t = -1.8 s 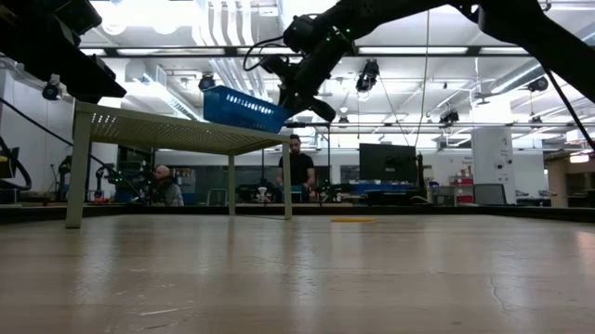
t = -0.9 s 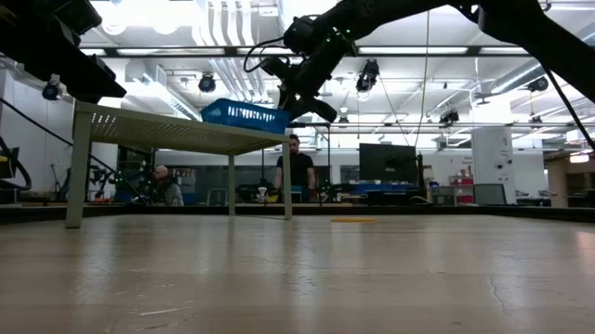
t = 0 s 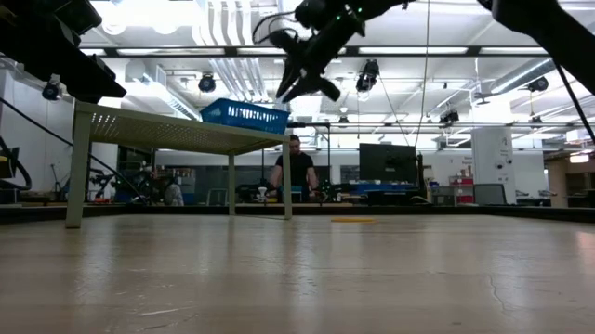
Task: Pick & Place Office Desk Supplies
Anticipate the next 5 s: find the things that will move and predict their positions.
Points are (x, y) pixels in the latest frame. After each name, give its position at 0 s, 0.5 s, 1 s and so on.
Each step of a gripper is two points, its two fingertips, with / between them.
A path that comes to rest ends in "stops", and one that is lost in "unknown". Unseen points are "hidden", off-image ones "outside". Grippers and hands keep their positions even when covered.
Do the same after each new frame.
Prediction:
robot's left gripper: (125, 95)/(108, 82) (125, 95)/(108, 82) (125, 95)/(108, 82) (125, 95)/(108, 82) (125, 95)/(108, 82) (125, 95)/(108, 82) (125, 95)/(108, 82) (125, 95)/(108, 82) (142, 42)/(130, 16) (165, 30)/(160, 14) (191, 63)/(206, 51)
robot's right gripper: (278, 96)/(282, 100) (295, 45)/(298, 48) (348, 28)/(349, 31) (419, 34)/(419, 46) (450, 27)/(445, 47) (457, 28)/(450, 49) stops

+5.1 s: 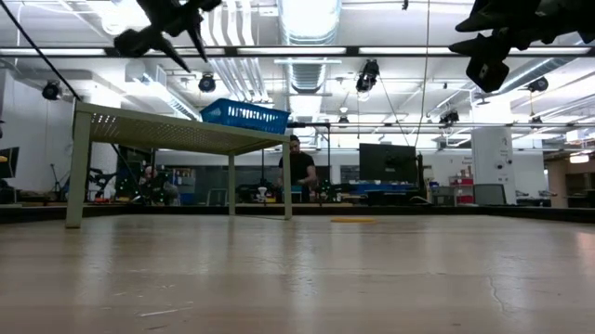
blue plastic basket: (245, 117) (245, 117) (245, 117) (245, 117) (245, 117) (245, 117) (249, 116) (242, 116) (234, 107) (226, 97) (229, 101)
robot's left gripper: (189, 71)/(205, 61) (197, 84)/(214, 79) (198, 97)/(215, 95) (202, 112)/(217, 111) (203, 118)/(215, 116) (207, 117)/(213, 117) (209, 117)/(210, 117) (208, 116)/(209, 116) (208, 100)/(208, 99) (205, 100)/(206, 100) (216, 109)/(217, 109)

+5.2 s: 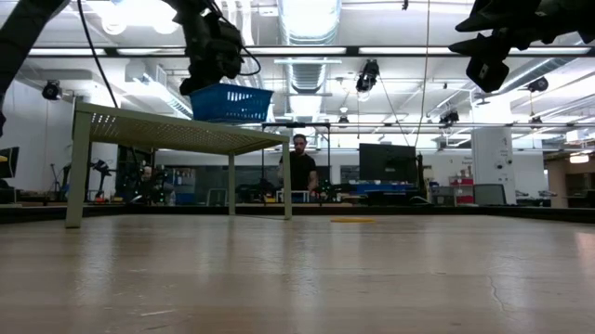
robot's left gripper: (213, 107)/(213, 106) (211, 121)/(212, 120) (208, 124)/(215, 115) (216, 93)/(224, 85) (248, 25)/(252, 16) outside outside outside outside outside (148, 13)/outside

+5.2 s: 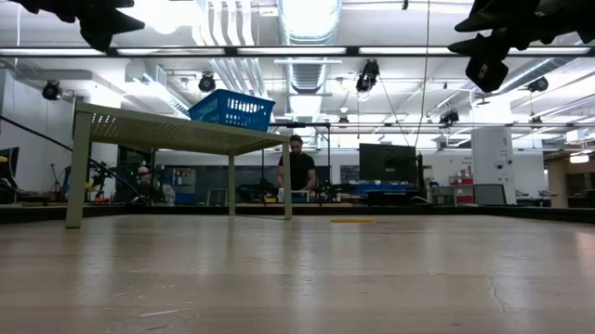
robot's left gripper: (145, 25)/(134, 6) (141, 37)/(130, 20) stops
robot's right gripper: (455, 31)/(450, 47) (455, 31)/(450, 47) (456, 27)/(452, 45) outside/(470, 16) (481, 39)/(470, 52) (539, 17)/(519, 34) outside outside outside outside outside

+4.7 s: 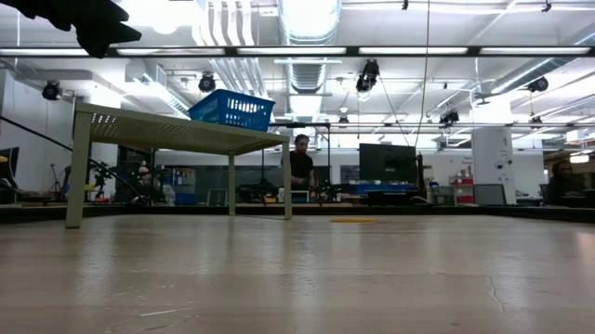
black plastic basket with supplies: hidden hidden (578, 125) (472, 82) (315, 35) (238, 96) (179, 165) (162, 188) (156, 205) stops
robot's right gripper: outside outside outside (483, 82)/(482, 83) (337, 49)/(337, 50) (299, 121)/(299, 121) (253, 174)/(254, 174) (241, 189)/(242, 189) (238, 187)/(246, 191) (239, 185)/(258, 194) (275, 64)/(289, 76)

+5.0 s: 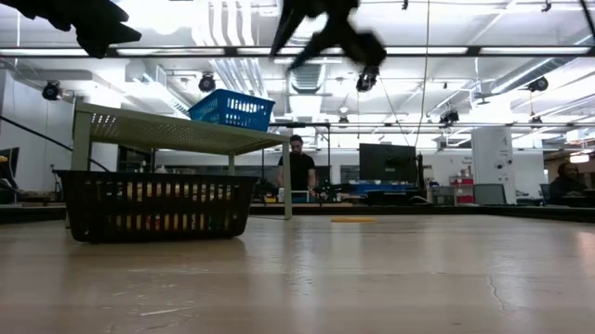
robot's left gripper: (141, 38)/(129, 21) (141, 39)/(130, 22) (141, 39)/(130, 22) (141, 39)/(130, 22) (141, 39)/(130, 22) (141, 39)/(130, 22) (148, 32)/(140, 8) (167, 58)/(165, 33) (203, 60)/(211, 32) (123, 59)/(155, 41) (57, 70)/(107, 65)
robot's right gripper: (275, 64)/(289, 76) outside (420, 3)/(420, 15) (455, 38)/(453, 49) (460, 50)/(458, 61) (460, 58)/(458, 67) stops

